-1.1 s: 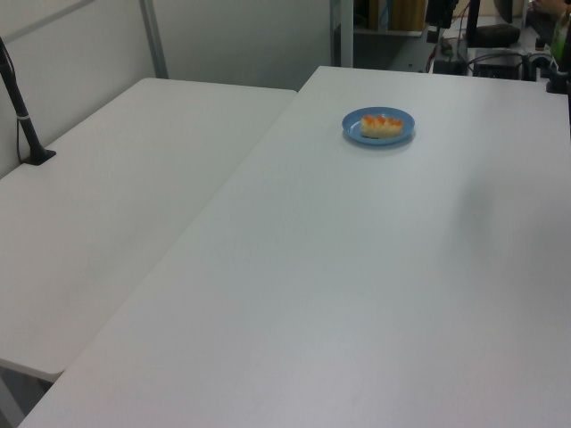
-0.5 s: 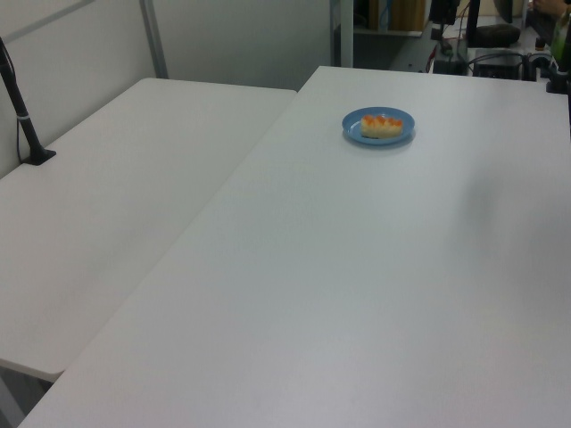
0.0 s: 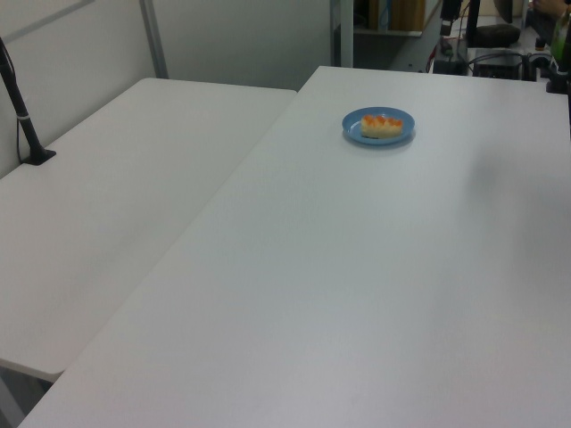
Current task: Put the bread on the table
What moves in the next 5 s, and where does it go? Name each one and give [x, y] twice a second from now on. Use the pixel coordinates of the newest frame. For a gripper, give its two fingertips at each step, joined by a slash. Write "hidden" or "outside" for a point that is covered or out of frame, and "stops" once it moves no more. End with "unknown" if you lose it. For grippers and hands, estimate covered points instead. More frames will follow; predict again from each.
small bread loaf with orange top: [382, 127] [382, 127] [382, 127] [381, 127] [381, 122] [392, 102] [390, 130] [360, 187] [356, 205] stops
gripper: [453, 20]/[445, 36] [427, 56]/[422, 75] [410, 90]/[399, 108] [398, 114]/[382, 130] [387, 127]/[381, 133] [404, 98]/[399, 103] [399, 127]/[395, 132] [370, 186]/[365, 192] [365, 196]/[357, 209] [381, 161]/[364, 183] [434, 56]/[415, 75]

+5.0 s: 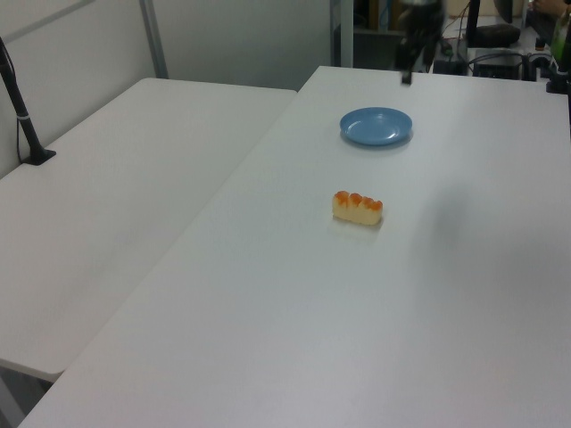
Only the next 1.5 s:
gripper: [429, 63]/[410, 82] [466, 14]/[451, 28] [461, 16]/[448, 29] [455, 24]/[440, 37]

